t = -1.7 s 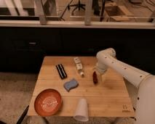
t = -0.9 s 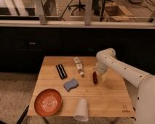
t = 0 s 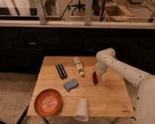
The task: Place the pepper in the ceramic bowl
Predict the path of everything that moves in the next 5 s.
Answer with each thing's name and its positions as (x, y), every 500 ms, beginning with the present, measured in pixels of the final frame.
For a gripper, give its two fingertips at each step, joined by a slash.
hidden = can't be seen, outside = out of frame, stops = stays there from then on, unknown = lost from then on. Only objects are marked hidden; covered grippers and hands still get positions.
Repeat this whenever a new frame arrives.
dark red pepper: (95, 78) (95, 78) (95, 78) (95, 78) (95, 78) (95, 78) (95, 78) (93, 79) (91, 79) (85, 80) (78, 82)
robot's right gripper: (102, 83)/(92, 72) (102, 83)/(92, 72) (102, 83)/(92, 72) (102, 83)/(92, 72) (102, 83)/(92, 73) (101, 84)/(89, 76) (98, 82)/(91, 77) (93, 79)/(92, 79) (90, 80)/(89, 79) (84, 80)/(83, 79) (78, 81)/(77, 81)

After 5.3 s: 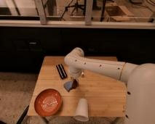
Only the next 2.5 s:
dark red pepper: (75, 84) (68, 88) (65, 90) (62, 91) (59, 93) (56, 94)
robot's right gripper: (74, 83)/(73, 83) (68, 87)/(67, 87) (64, 89)/(63, 89) (59, 90)/(58, 90) (56, 92)/(55, 92) (55, 93)/(54, 93)

